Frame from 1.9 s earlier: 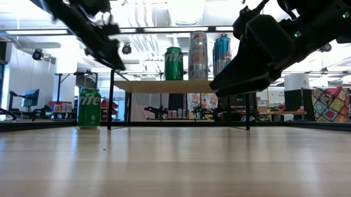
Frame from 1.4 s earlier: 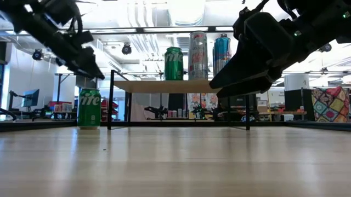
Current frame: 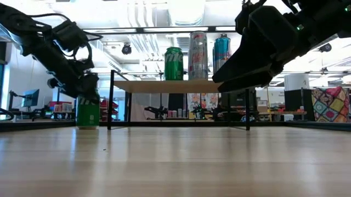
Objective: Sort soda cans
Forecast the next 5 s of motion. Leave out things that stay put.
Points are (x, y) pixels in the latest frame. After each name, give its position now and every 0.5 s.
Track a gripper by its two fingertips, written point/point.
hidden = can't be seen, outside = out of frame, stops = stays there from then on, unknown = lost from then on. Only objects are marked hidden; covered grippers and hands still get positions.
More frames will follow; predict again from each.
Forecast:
green Sprite can: (88, 109) (84, 87) (83, 73) (95, 61) (131, 48) (161, 54) (163, 59) (161, 61) (160, 62) (161, 62) (163, 62)
robot's left gripper: (86, 101)/(97, 103) (83, 78)/(94, 77) (82, 67)/(91, 63) (89, 60)/(95, 51) (131, 37)/(140, 29) (159, 45)/(171, 41) (160, 49)/(172, 46) (158, 53)/(169, 51) (157, 56)/(168, 54) (157, 55)/(169, 54) (159, 55)/(172, 51)
robot's right gripper: (212, 79)/(217, 90) (217, 79)/(220, 91) (240, 65)/(242, 78) (253, 84)/(256, 95) (255, 76)/(256, 89) (261, 84)/(261, 95) (261, 82)/(261, 94) (263, 82)/(262, 94) stops

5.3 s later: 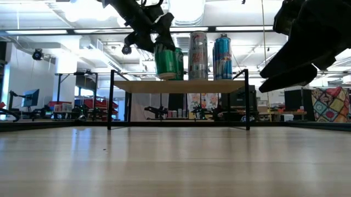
robot's left gripper: (161, 53)/(173, 49) (164, 58)/(177, 54) (165, 58)/(178, 54) (155, 38)/(168, 33) (129, 31)/(133, 20) (119, 15)/(117, 3) (99, 26)/(98, 23) (103, 40)/(103, 40) (100, 40)/(100, 40) (92, 42)/(92, 42) (91, 41)/(91, 41)
robot's right gripper: (261, 77)/(260, 91) (256, 77)/(257, 91) (254, 76)/(256, 91) (246, 72)/(253, 85) (245, 37)/(248, 55) outside/(219, 2) (252, 4)/(251, 8) (260, 41)/(260, 41) (267, 40)/(267, 40) (275, 40)/(275, 40) (277, 50)/(277, 50)

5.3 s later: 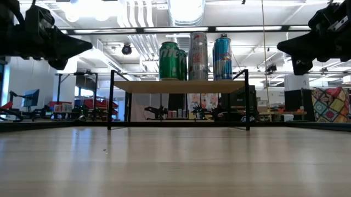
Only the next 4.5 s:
robot's left gripper: (92, 47)/(92, 47) (93, 57)/(93, 57) (92, 47)/(92, 47) (92, 52)/(92, 52) (93, 57)/(93, 57) (93, 58)/(93, 58) (93, 54)/(93, 54) stops
robot's right gripper: (278, 56)/(278, 56) (276, 71)/(276, 71) (276, 42)/(276, 42) (280, 34)/(280, 34) (279, 37)/(279, 37) stops

